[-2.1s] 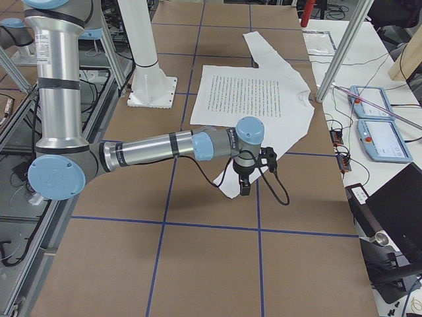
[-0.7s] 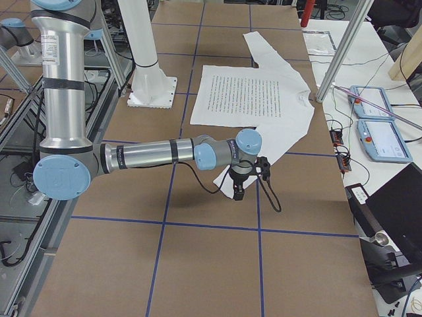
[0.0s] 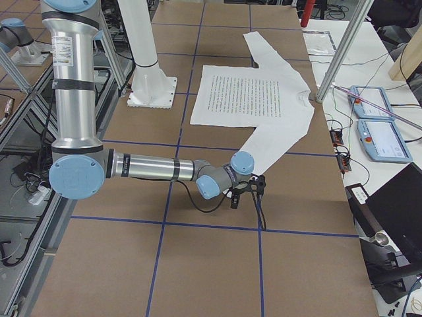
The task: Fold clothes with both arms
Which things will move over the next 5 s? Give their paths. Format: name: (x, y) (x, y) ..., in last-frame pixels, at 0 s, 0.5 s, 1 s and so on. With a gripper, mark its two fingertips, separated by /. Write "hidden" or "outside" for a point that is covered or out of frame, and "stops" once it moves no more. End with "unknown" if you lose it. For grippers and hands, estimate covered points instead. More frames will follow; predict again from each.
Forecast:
white long-sleeved printed shirt: (258, 106) (258, 106) (258, 106) (258, 105) (258, 102) (257, 98) (257, 94) stops
robot's left gripper: outside/(243, 1) outside/(243, 1) outside/(243, 1) outside/(243, 1) outside/(243, 1) outside/(242, 0) outside/(242, 0) outside/(242, 0) outside/(242, 0) (246, 2)/(242, 7) (244, 10)/(241, 15)
robot's right gripper: (236, 188)/(234, 205) (233, 189)/(230, 203) (232, 192)/(230, 199) (233, 185)/(233, 185) (252, 144)/(251, 145) (267, 97)/(267, 97) (274, 58)/(274, 58) (261, 56)/(261, 56) (257, 61)/(257, 61) (259, 59)/(257, 63) (265, 53)/(258, 65)

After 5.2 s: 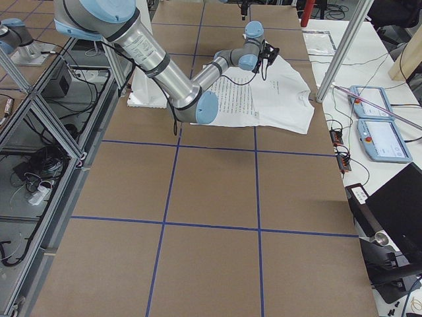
robot's left gripper: (245, 16)/(243, 21) (245, 27)/(244, 31) (243, 35)/(242, 38) (242, 35)/(241, 38) (244, 34)/(243, 37) (244, 35)/(243, 37) (244, 36)/(244, 36) (252, 33)/(252, 33) (267, 44)/(267, 44) (271, 72)/(271, 72) (260, 92)/(260, 92)
robot's right gripper: (266, 59)/(258, 72) (270, 70)/(261, 84) (271, 75)/(261, 88) (270, 75)/(261, 89) (270, 75)/(260, 88) (270, 74)/(260, 88) (269, 74)/(260, 88) (268, 78)/(258, 91) (274, 88)/(263, 102) (276, 99)/(265, 114) (275, 102)/(265, 117)

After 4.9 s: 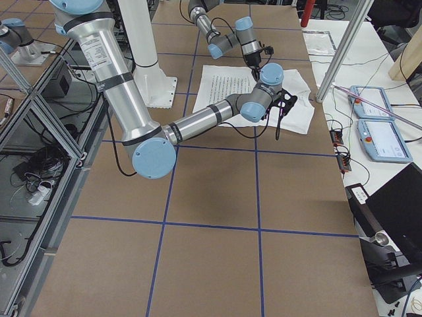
robot's left gripper: (261, 90)/(261, 90) (254, 99)/(254, 99) (252, 97)/(254, 99) (251, 83)/(252, 86) (250, 64)/(249, 67) (250, 61)/(249, 64) (250, 61)/(249, 65) (250, 61)/(249, 65) (249, 61)/(248, 65) (237, 61)/(238, 64) (217, 58)/(218, 62)
robot's right gripper: (275, 102)/(265, 117) (274, 105)/(263, 120) (273, 104)/(262, 119) (249, 103)/(240, 117) (212, 101)/(204, 113) (199, 110)/(191, 120) (196, 118)/(187, 126) (193, 120)/(188, 125) (190, 120)/(190, 120) stops

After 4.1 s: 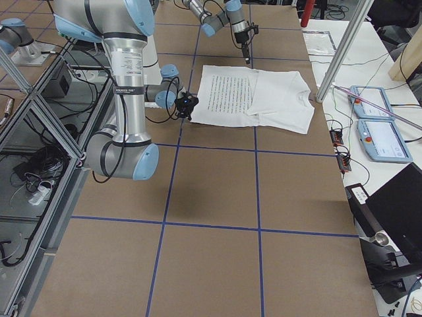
white long-sleeved printed shirt: (253, 99) (253, 99) (253, 99) (253, 99) (253, 99) (253, 99) (252, 99) (250, 99) (244, 98) (236, 97) (242, 98)
robot's left gripper: (249, 61)/(248, 65) (232, 60)/(233, 63) (214, 60)/(215, 63) (205, 64)/(207, 67) (205, 65)/(206, 68) (204, 66)/(205, 69) (204, 67)/(204, 68) (202, 66)/(202, 66) (193, 66)/(193, 66) (183, 63)/(183, 63) (189, 58)/(189, 58)
robot's right gripper: (190, 120)/(190, 120) (190, 118)/(189, 118) (189, 119)/(189, 119) (189, 119)/(189, 119) (189, 119)/(189, 119) (189, 119)/(189, 119) (189, 119)/(189, 119) (188, 119)/(188, 119) (180, 119)/(180, 119) (175, 117)/(175, 117) (185, 109)/(185, 109)

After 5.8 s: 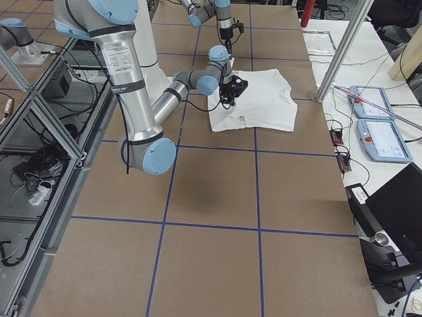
white long-sleeved printed shirt: (251, 98) (258, 98) (262, 97) stops
robot's left gripper: (230, 60)/(230, 60) (250, 54)/(250, 54) (262, 56)/(262, 56) (269, 62)/(269, 62) (273, 64)/(273, 64) (274, 64)/(274, 64) (275, 61)/(276, 62) stops
robot's right gripper: (232, 105)/(232, 105) (260, 103)/(260, 103) (277, 107)/(277, 108) (285, 116)/(285, 116) (287, 120)/(287, 120) (288, 118)/(287, 119) (284, 108)/(277, 117) (255, 115)/(244, 125) (245, 119)/(234, 127) (242, 122)/(233, 129) (238, 123)/(238, 124)

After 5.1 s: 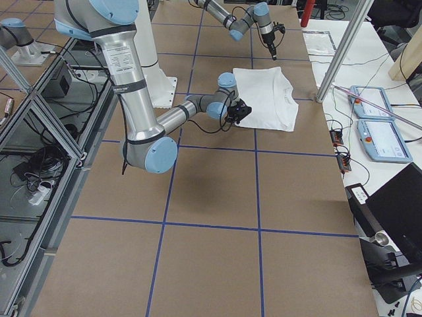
white long-sleeved printed shirt: (264, 98) (255, 104) (241, 109) (218, 115) (211, 116) (211, 116) (211, 116) (215, 114) (226, 109) (236, 104) (243, 100)
robot's left gripper: (274, 60)/(275, 61) (272, 60)/(273, 61) (260, 58)/(261, 59) (242, 60)/(244, 60) (218, 70)/(222, 71) (213, 78)/(217, 81) (217, 80)/(220, 83) (219, 81)/(219, 82) (230, 77)/(230, 77) (261, 71)/(261, 71) (280, 75)/(280, 75)
robot's right gripper: (238, 123)/(238, 123) (230, 118)/(230, 119) (194, 109)/(194, 109) (158, 111)/(156, 112) (171, 104)/(158, 109) (208, 92)/(194, 100) (214, 92)/(201, 100) (214, 92)/(201, 99) (214, 92)/(201, 99) (215, 92)/(201, 100) (219, 91)/(206, 100)

